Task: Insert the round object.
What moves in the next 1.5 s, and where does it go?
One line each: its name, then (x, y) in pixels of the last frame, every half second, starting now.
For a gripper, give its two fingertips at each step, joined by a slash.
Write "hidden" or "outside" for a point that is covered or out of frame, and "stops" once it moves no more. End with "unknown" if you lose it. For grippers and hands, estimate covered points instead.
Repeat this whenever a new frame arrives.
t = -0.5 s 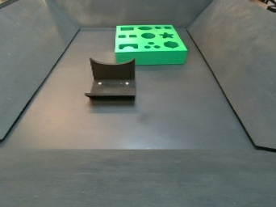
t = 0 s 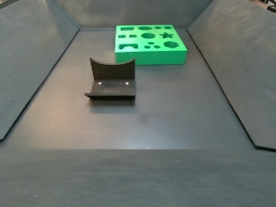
purple cylinder: hidden (155, 0) (151, 11) (150, 18)
robot gripper: outside outside (143, 7)/(161, 7) (142, 14)/(159, 14)

